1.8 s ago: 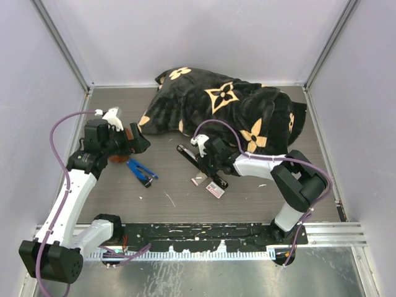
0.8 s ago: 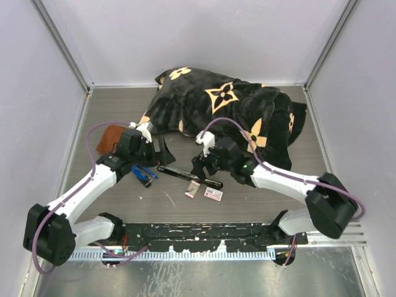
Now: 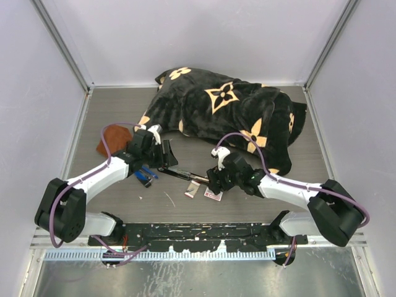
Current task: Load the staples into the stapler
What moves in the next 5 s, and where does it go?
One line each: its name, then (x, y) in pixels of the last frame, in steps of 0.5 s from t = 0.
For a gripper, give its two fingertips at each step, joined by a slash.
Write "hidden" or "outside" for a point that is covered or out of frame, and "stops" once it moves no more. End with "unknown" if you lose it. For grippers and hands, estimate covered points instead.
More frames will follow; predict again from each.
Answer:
black stapler: (189, 177) (189, 177) (191, 172) (191, 166) (190, 160) (188, 156) (186, 155) stops
robot's left gripper: (166, 163)/(177, 162) (166, 165)/(177, 163) (167, 168)/(176, 167) (171, 155)/(180, 155) (178, 155)/(189, 158) (176, 149)/(188, 149) (177, 145)/(186, 145) stops
robot's right gripper: (209, 187)/(222, 179) (210, 187)/(218, 181) (209, 183)/(214, 179) (205, 174)/(211, 169) (199, 163)/(205, 158) (194, 157)/(200, 152) (188, 152)/(196, 147) (178, 151)/(190, 143) (181, 156)/(195, 145) (179, 148)/(189, 139) (176, 145)/(185, 138)

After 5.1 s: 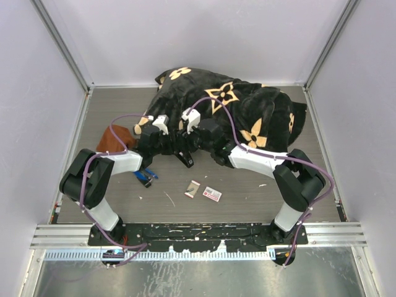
black stapler: (184, 155) (183, 155) (188, 159) (194, 163) (196, 165) (196, 165) (197, 165) (195, 166) (191, 167) stops
robot's left gripper: (176, 146)/(184, 146) (171, 147)/(182, 147) (165, 154)/(177, 154) (154, 155)/(169, 154) (149, 158)/(164, 156) (149, 160)/(165, 157) (149, 160)/(165, 157) (154, 163)/(168, 158) (160, 162)/(173, 156) (158, 161)/(171, 154) (156, 160)/(170, 153)
robot's right gripper: (176, 144)/(184, 138) (177, 144)/(182, 139) (186, 150)/(191, 145) (186, 153)/(190, 148) (181, 159)/(188, 151) (183, 164)/(193, 154) (188, 165)/(195, 158) (190, 165)/(194, 160) (185, 164)/(188, 159) (183, 168)/(192, 157) (195, 176)/(204, 166)

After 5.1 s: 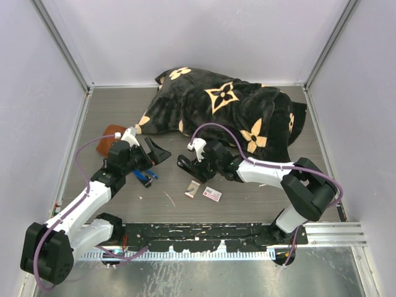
black stapler: (192, 169) (192, 169) (192, 169) (186, 170) (180, 171) (176, 170) stops
robot's right gripper: (196, 177)/(204, 168) (198, 179)/(204, 172) (199, 178)/(202, 173) (193, 176)/(197, 171) (187, 177)/(191, 172) (180, 173)/(184, 168) (180, 174)/(183, 170) (177, 176)/(183, 168) (177, 173)/(181, 168) (183, 178)/(188, 173) (183, 176)/(187, 171)

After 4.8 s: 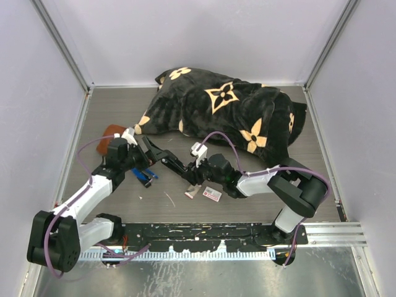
black stapler: (176, 167) (176, 168) (176, 168) (176, 168) (174, 169) (172, 171) (171, 172) (172, 172) (171, 167) (161, 158) (158, 156)
robot's left gripper: (154, 162)/(167, 154) (159, 163)/(170, 153) (163, 160)/(168, 153) (164, 159)/(168, 152) (163, 161)/(169, 153) (166, 163)/(171, 153) (164, 165)/(169, 159) (163, 166)/(170, 157) (150, 164)/(163, 154) (133, 157)/(149, 149) (130, 160)/(147, 151)
robot's right gripper: (182, 175)/(186, 170) (182, 176)/(186, 171) (181, 176)/(185, 171) (181, 177)/(185, 171) (179, 179)/(183, 174) (171, 177)/(175, 171) (170, 176)/(174, 171) (171, 176)/(175, 170) (175, 171)/(179, 166) (166, 164)/(170, 160) (161, 167)/(170, 158)

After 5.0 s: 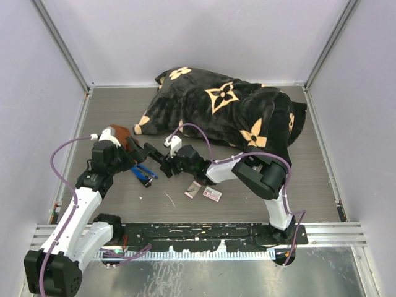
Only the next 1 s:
robot's left gripper: (129, 160)/(147, 152) (110, 158)/(128, 147) (96, 161)/(116, 150)
robot's right gripper: (161, 167)/(171, 158) (193, 141)/(211, 133) (269, 140)/(290, 145)

